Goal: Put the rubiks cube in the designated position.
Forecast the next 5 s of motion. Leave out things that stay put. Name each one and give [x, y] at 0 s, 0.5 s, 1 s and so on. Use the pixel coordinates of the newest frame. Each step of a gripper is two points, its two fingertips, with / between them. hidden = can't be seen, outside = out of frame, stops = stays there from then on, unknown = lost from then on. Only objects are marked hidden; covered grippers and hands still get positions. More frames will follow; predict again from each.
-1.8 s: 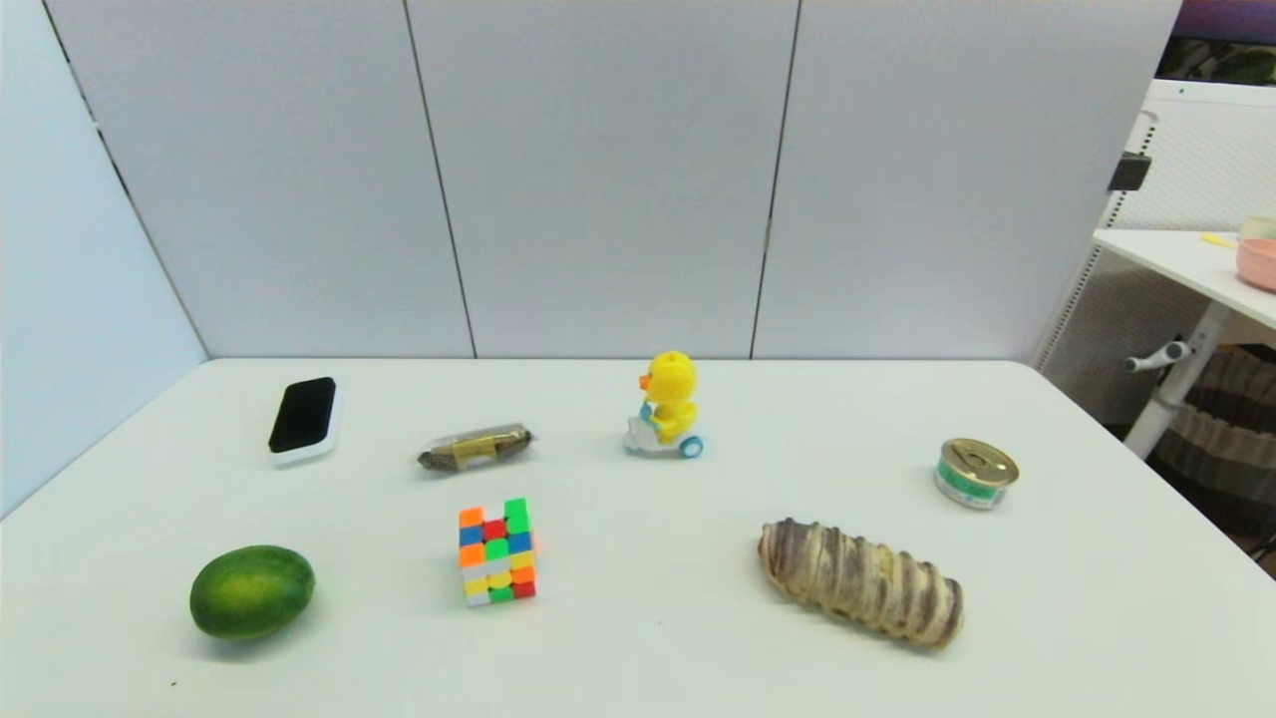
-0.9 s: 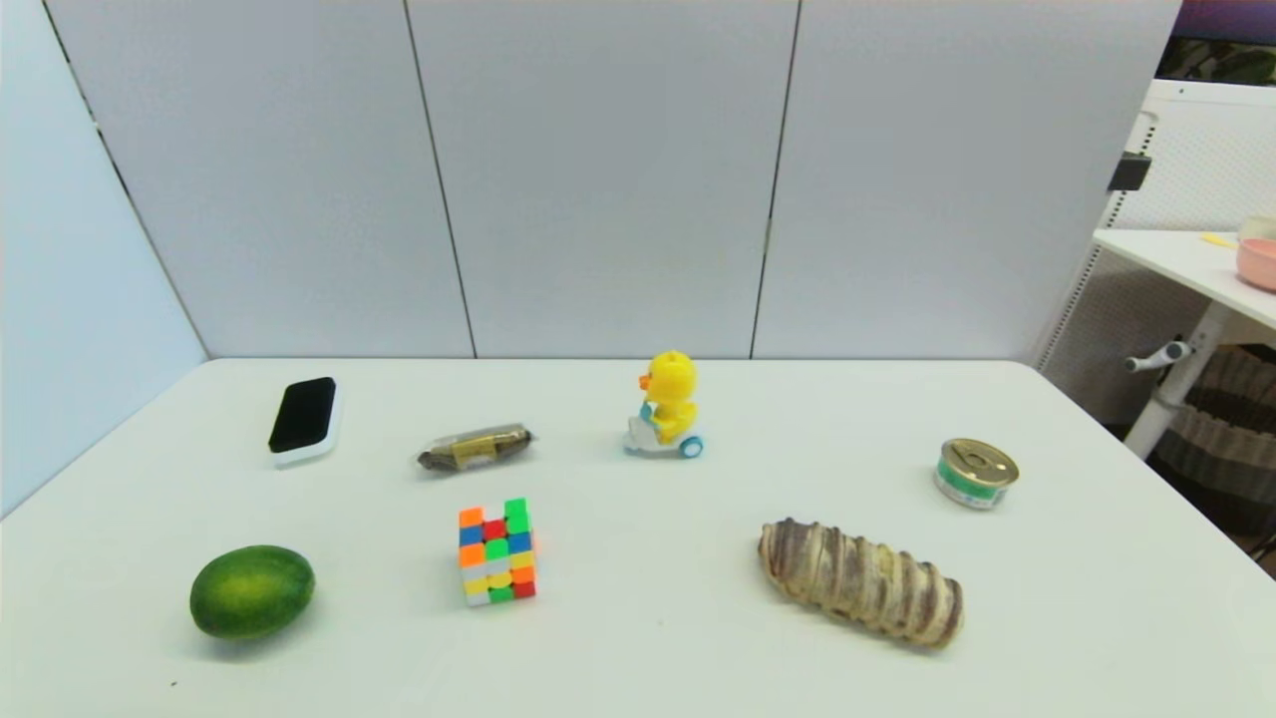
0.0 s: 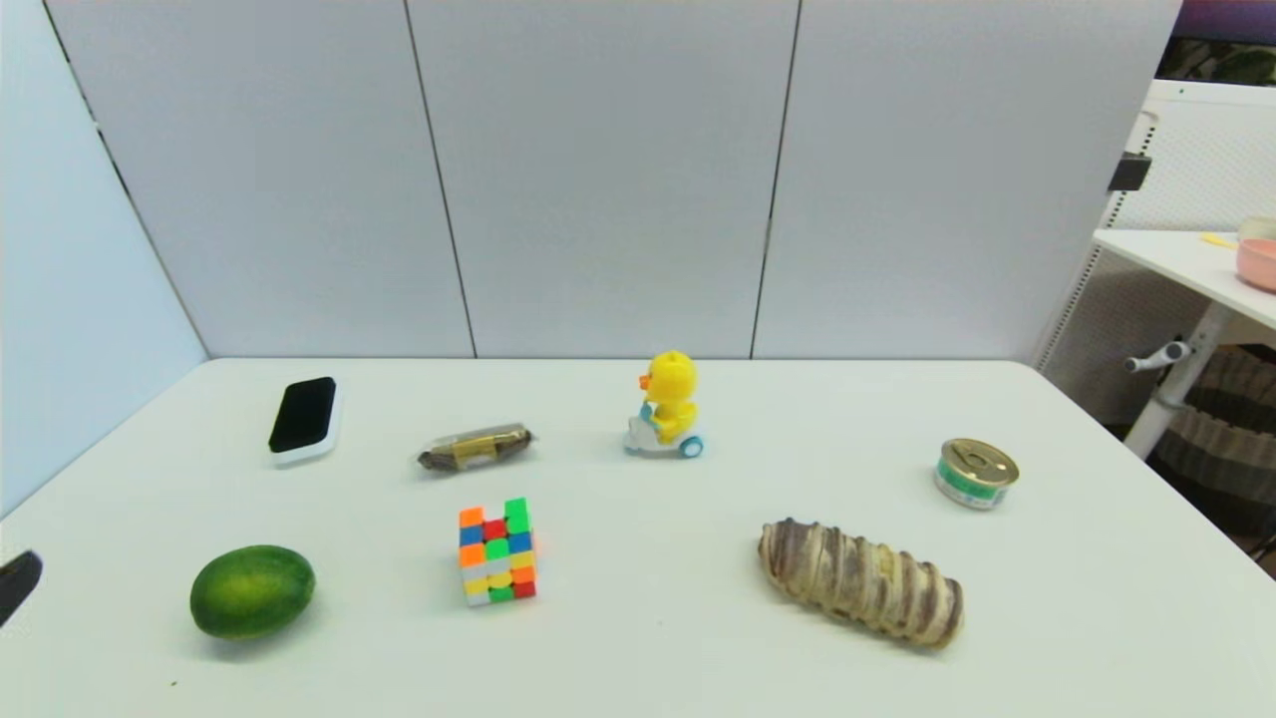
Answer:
multicolored Rubik's cube: [496, 552] [496, 552] [496, 552] [496, 552] [496, 552] [496, 552] [496, 552] [500, 556] [496, 451] [324, 373] [217, 340]
robot's left gripper: outside/[0, 575] [255, 292]/[366, 355] [479, 425]/[526, 510] [485, 497]/[515, 593] [492, 523]/[520, 615] [495, 531]/[524, 621] [497, 536]/[522, 615] [500, 549]/[515, 601] [490, 440]/[512, 486] [302, 325]/[345, 356] [124, 340]/[183, 357]

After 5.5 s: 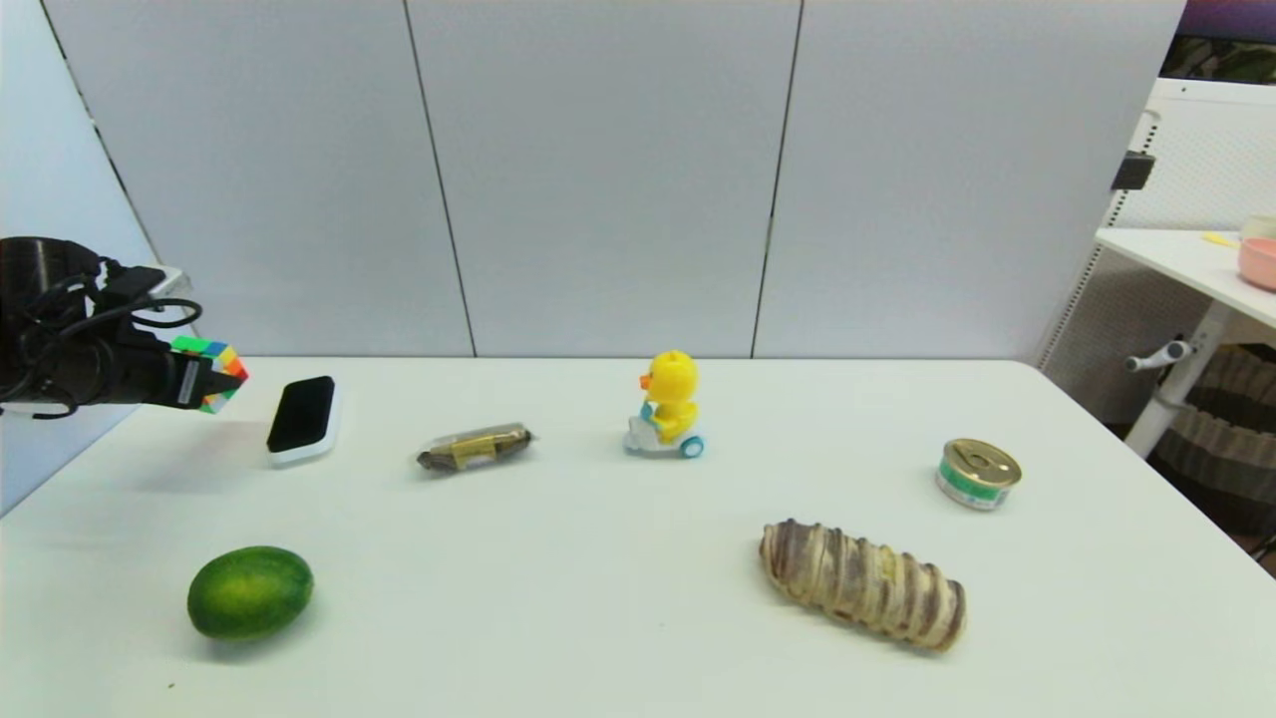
multicolored Rubik's cube: [205, 375] [222, 392] [232, 409] stops
robot's left gripper: [167, 377]/[219, 387] [193, 400]/[241, 406] [196, 406]/[254, 414] [144, 318]/[226, 334] outside/[103, 194] outside/[38, 336] outside/[38, 663] outside outside outside outside

